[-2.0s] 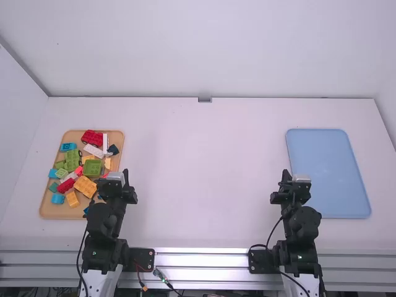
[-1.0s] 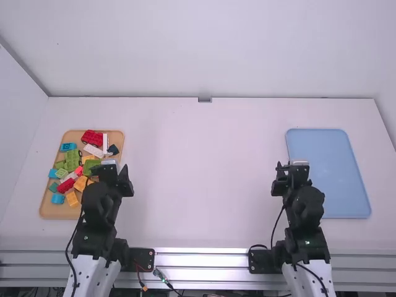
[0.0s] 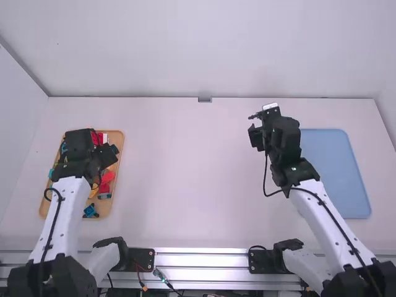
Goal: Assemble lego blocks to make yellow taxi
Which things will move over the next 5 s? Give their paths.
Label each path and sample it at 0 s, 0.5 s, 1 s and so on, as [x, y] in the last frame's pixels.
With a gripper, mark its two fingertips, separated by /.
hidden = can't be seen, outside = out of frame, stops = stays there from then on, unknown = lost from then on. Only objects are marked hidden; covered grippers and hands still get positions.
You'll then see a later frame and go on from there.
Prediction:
yellow wheeled car base: [85, 186] [85, 186] [85, 186] [85, 186] [85, 186] [85, 186] hidden [93, 176] [147, 148] [199, 168] [200, 180]
robot's left gripper: [87, 165]/[109, 153] [77, 184]/[98, 166] [81, 190]/[101, 172] [79, 198]/[96, 180] [80, 199]/[96, 183] [83, 200]/[96, 185] [86, 200]/[96, 190] [79, 188]/[90, 178] [142, 157]/[155, 160] [191, 167]/[196, 180] [194, 179]/[195, 192]
robot's right gripper: [254, 125]/[278, 117] [244, 118]/[271, 107] [243, 117]/[270, 106] [242, 115]/[269, 104] [240, 116]/[267, 104] [240, 116]/[267, 104] [236, 116]/[262, 104] [236, 119]/[262, 107] [237, 123]/[262, 110] [257, 128]/[287, 121] [259, 126]/[291, 120]

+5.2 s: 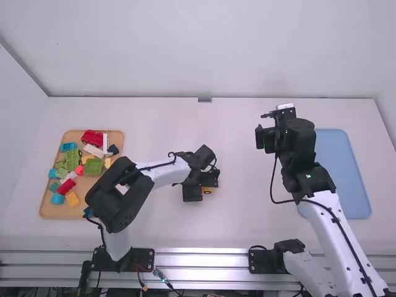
robot's left gripper: [193, 175]/[195, 198] [180, 153]/[190, 176] [107, 144]/[133, 143] [102, 161]/[116, 157] [103, 162]/[114, 160] [102, 163]/[112, 161] [99, 163]/[108, 161] [101, 163]/[108, 162] [105, 162]/[112, 161] [99, 165]/[106, 163] [101, 159]/[110, 157]
robot's right gripper: [260, 125]/[291, 120] [260, 123]/[292, 117] [258, 118]/[289, 113] [253, 117]/[283, 111] [246, 118]/[276, 111] stops

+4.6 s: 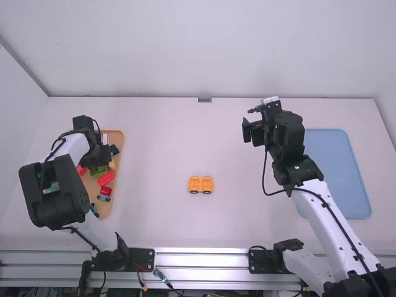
small pale yellow brick: [112, 165] hidden hidden hidden hidden hidden hidden hidden hidden [161, 144] hidden
robot's left gripper: [99, 164]/[106, 163] [102, 159]/[113, 156] [107, 164]/[118, 160] [103, 167]/[114, 163] [105, 169]/[115, 165] [107, 169]/[116, 167] [107, 167]/[116, 165] [109, 166]/[114, 165] [108, 163]/[112, 163] [128, 139]/[133, 140] [178, 145]/[180, 149]
robot's right gripper: [244, 119]/[274, 110] [244, 119]/[274, 111] [244, 119]/[274, 110] [244, 119]/[274, 111] [244, 119]/[274, 111] [244, 119]/[273, 111] [243, 120]/[272, 111] [243, 120]/[272, 111] [237, 120]/[265, 109] [219, 125]/[240, 117] [203, 143]/[210, 138]

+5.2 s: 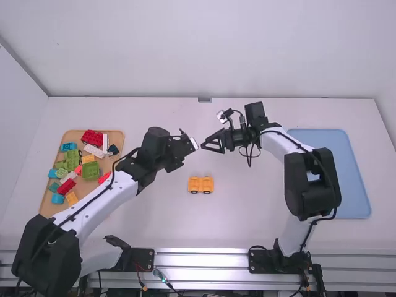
small pale yellow brick: hidden hidden hidden hidden hidden [200, 147] [200, 151] [197, 155] [196, 156] [194, 158] [184, 168]
robot's left gripper: [182, 145]/[184, 149] [186, 146]/[188, 150] [189, 147]/[191, 151] [189, 148]/[191, 152] [182, 137]/[196, 160] [174, 141]/[188, 161] [188, 146]/[191, 165] [195, 150]/[196, 168] [196, 154]/[196, 165] [196, 155]/[196, 161] [182, 167]/[183, 173]
robot's right gripper: [202, 146]/[205, 140] [190, 152]/[193, 144] [190, 150]/[194, 144] [186, 150]/[188, 147] [186, 150]/[188, 147] [200, 147]/[202, 143] [199, 152]/[199, 147] [195, 158]/[195, 152] [194, 158]/[194, 152] [194, 157]/[193, 151] [200, 154]/[204, 135]

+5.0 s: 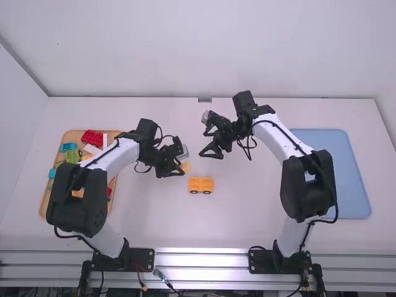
small pale yellow brick: [184, 168] [173, 181] [170, 186] [170, 186] [170, 186] [170, 186] [170, 186] [171, 184] [171, 182] [177, 180] [188, 182]
robot's left gripper: [182, 167]/[183, 173] [169, 176]/[169, 183] [171, 172]/[169, 195] [167, 157]/[169, 181] [170, 157]/[174, 180] [170, 170]/[173, 193] [170, 175]/[172, 196] [172, 182]/[173, 190] [173, 183]/[174, 189] [180, 176]/[180, 183] [196, 178]/[196, 185]
robot's right gripper: [200, 154]/[204, 135] [209, 148]/[217, 132] [209, 148]/[217, 133] [210, 149]/[219, 131] [213, 166]/[224, 147] [207, 191]/[210, 167] [202, 199]/[202, 176] [203, 197]/[202, 174] [200, 192]/[202, 169] [198, 195]/[202, 173] [199, 191]/[201, 178]

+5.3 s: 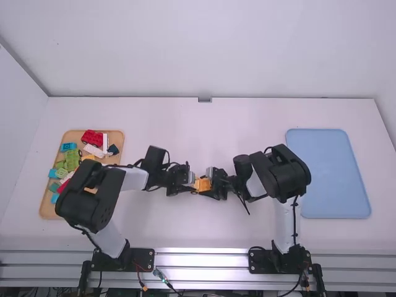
robot's left gripper: [196, 182]/[195, 188] [196, 182]/[196, 189] [198, 184]/[198, 191] [197, 183]/[197, 190] [197, 179]/[197, 192] [196, 172]/[196, 191] [197, 180]/[197, 180] [196, 187]/[196, 187] stops

